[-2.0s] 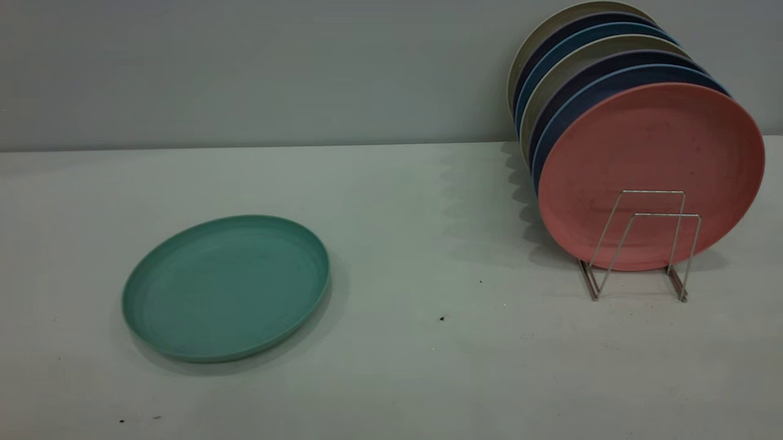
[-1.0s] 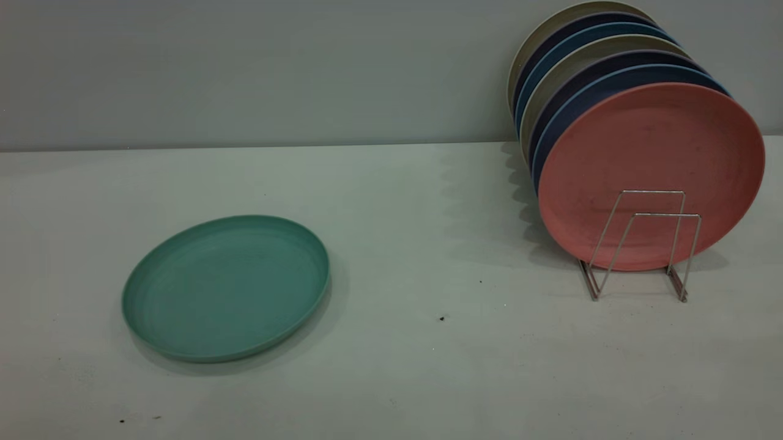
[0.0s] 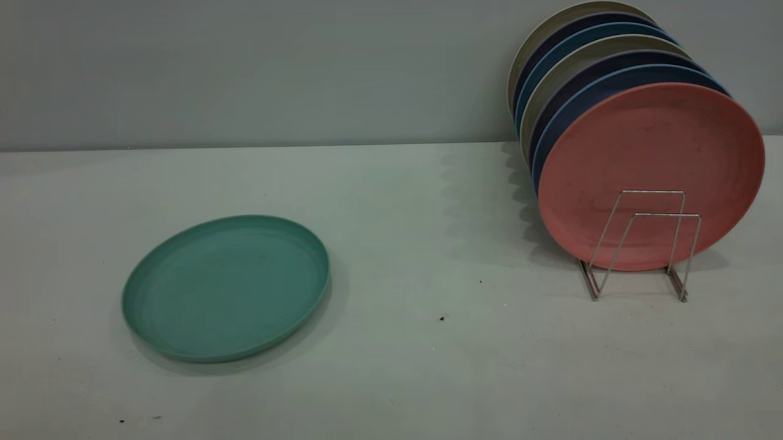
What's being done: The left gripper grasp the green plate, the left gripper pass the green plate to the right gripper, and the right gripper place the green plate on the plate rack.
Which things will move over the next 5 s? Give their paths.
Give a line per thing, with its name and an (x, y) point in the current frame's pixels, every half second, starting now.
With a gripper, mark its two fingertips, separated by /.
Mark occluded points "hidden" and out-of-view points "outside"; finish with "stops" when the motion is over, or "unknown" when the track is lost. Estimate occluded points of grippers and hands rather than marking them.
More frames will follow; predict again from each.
green plate: (226, 288) (226, 288) (226, 288) (226, 288) (226, 288) (226, 288) (226, 288) (226, 288) (241, 279) (276, 272) (305, 220)
robot's left gripper: outside outside outside outside/(13, 206) (80, 292)/(129, 273) (75, 326)/(122, 304) (112, 327)/(153, 302) (131, 352)/(169, 325) (154, 317)/(161, 312) (182, 296)/(183, 295) (212, 237)/(213, 236)
robot's right gripper: outside outside outside outside outside outside outside outside outside outside (711, 135)/(744, 142)

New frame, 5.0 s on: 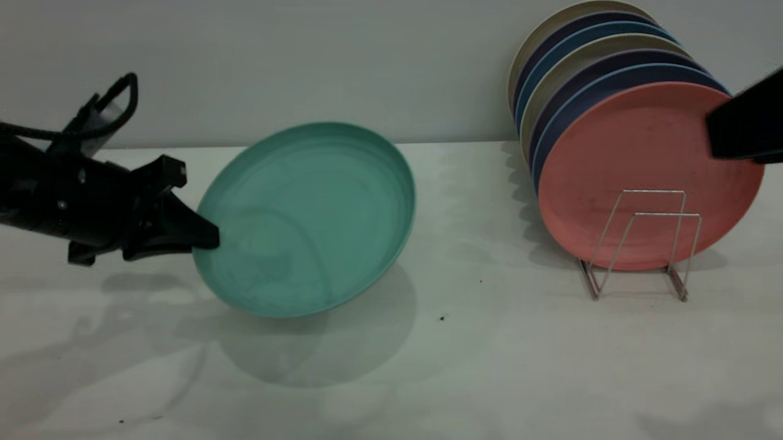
green plate: (305, 220) (389, 225) (455, 266) (483, 268) (511, 269) (513, 273) (526, 268) (595, 219) (613, 197) (556, 184) (558, 174)
robot's left gripper: (212, 237)/(213, 236) (286, 226)/(287, 226) (344, 255)/(345, 255) (387, 250)/(388, 249) (393, 249)/(397, 248) (386, 273)/(423, 265) (246, 295)/(276, 290) (78, 293)/(124, 287) (62, 284)/(111, 281) stops
robot's right gripper: (711, 135)/(744, 142) (605, 185)/(632, 195) (587, 254)/(613, 263) (589, 254)/(611, 262) (604, 259)/(609, 260) (600, 257)/(604, 258) (600, 250)/(604, 250) (658, 174)/(661, 169) (666, 130)/(667, 122) (625, 142)/(628, 137) (642, 133)/(647, 131)

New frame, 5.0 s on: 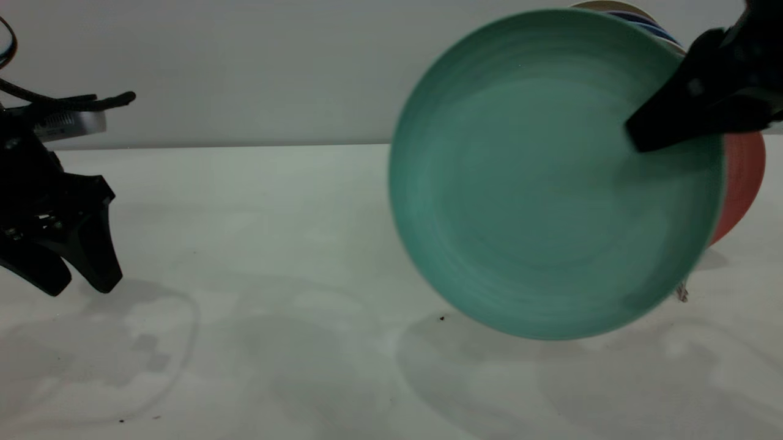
green plate: (558, 174) (680, 164) (728, 139) (717, 106) (680, 86) (674, 108) (668, 131) (663, 154) (659, 179) (664, 198) (664, 198)
robot's right gripper: (642, 133)/(647, 131) (782, 132)/outside (770, 75)/(771, 67) (750, 25)/(749, 18) outside (706, 16)/(704, 9) (691, 50)/(690, 43) (678, 88)/(677, 79) (679, 105)/(678, 76) (692, 128)/(697, 92) (686, 83)/(709, 44)

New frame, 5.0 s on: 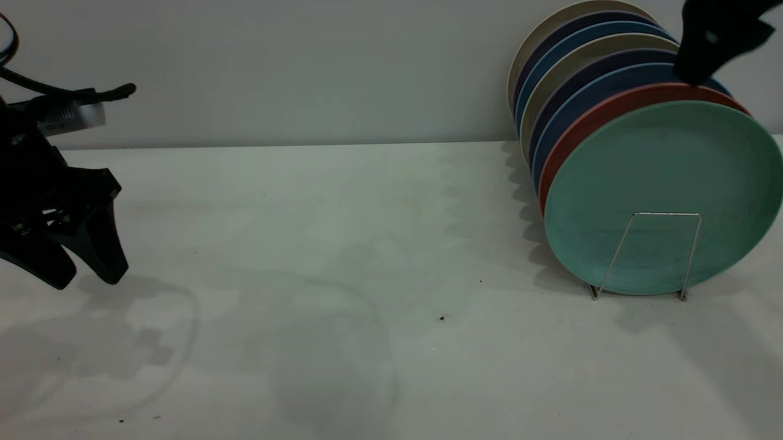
robot's left gripper: (70, 274)/(119, 269) (54, 274)/(103, 273) outside/(46, 179) outside outside outside outside outside outside outside outside
robot's right gripper: (686, 78)/(714, 41) outside outside outside outside outside outside outside outside outside outside

